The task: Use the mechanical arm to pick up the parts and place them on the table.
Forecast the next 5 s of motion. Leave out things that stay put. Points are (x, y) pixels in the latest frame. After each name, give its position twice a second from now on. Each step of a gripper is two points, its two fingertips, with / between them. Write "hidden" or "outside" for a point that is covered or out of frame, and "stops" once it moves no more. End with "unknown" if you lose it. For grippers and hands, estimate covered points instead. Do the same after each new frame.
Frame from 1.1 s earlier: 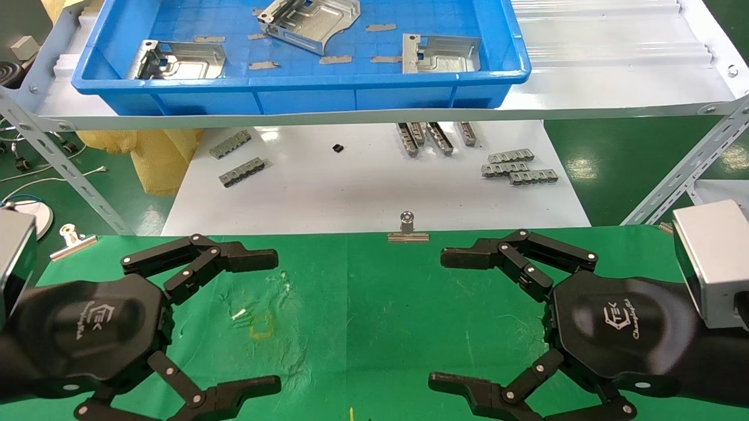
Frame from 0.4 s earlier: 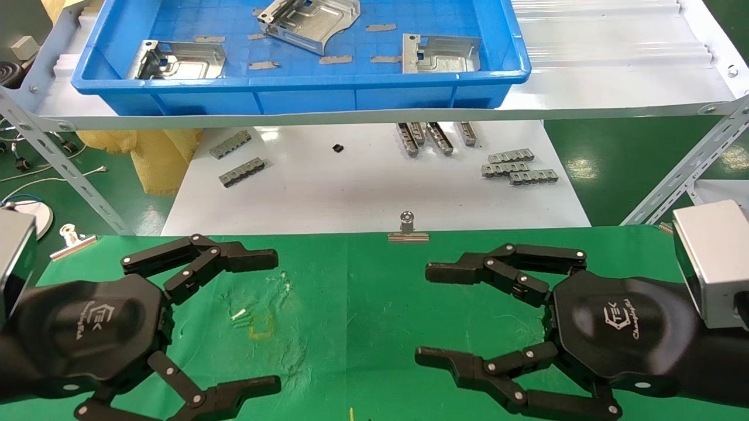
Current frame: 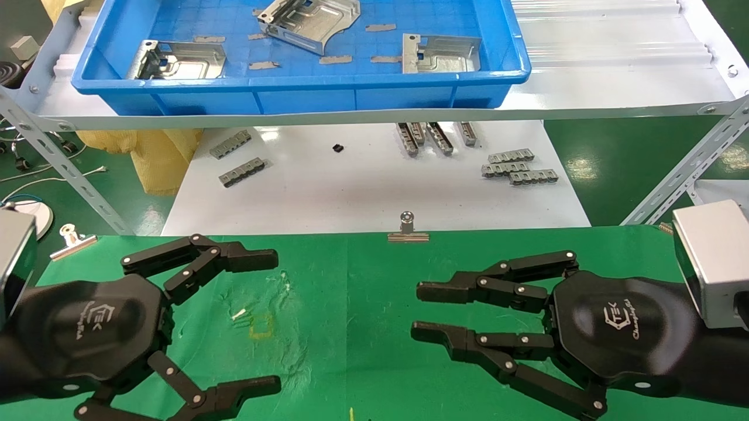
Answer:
silver metal plate with curved cutout: (310, 20) (310, 20) (310, 20) (310, 20) (310, 20) (310, 20) (310, 20) (310, 20) (310, 20) (330, 20) (356, 20)
robot's left gripper: (277, 369)/(274, 265) (277, 369)/(274, 265) (277, 369)/(274, 265) (277, 369)/(274, 265) (286, 258)/(272, 170) outside outside outside (304, 3)/outside outside outside
robot's right gripper: (418, 340)/(421, 292) (416, 321)/(417, 308) (416, 318)/(416, 312) (416, 318)/(416, 312) (416, 318)/(416, 311) (416, 318)/(416, 311) (416, 319)/(417, 310) (417, 334)/(419, 297) (426, 363)/(429, 274) (437, 383)/(439, 262) (439, 386)/(441, 260)

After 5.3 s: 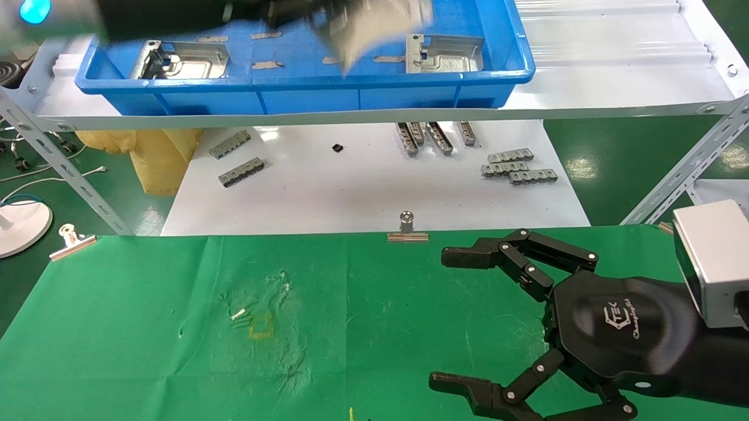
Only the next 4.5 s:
silver metal plate with curved cutout: (371, 20) (282, 143) (248, 371) (260, 319) (259, 330) stops
robot's left gripper: outside (282, 151)/(280, 141) (264, 310)/(264, 301) (266, 291)/(266, 283) (269, 278)/(269, 264) (264, 261)/(257, 229) (267, 267)/(256, 218) (272, 270)/(259, 211) (275, 284)/(262, 216) (276, 332)/(269, 243)

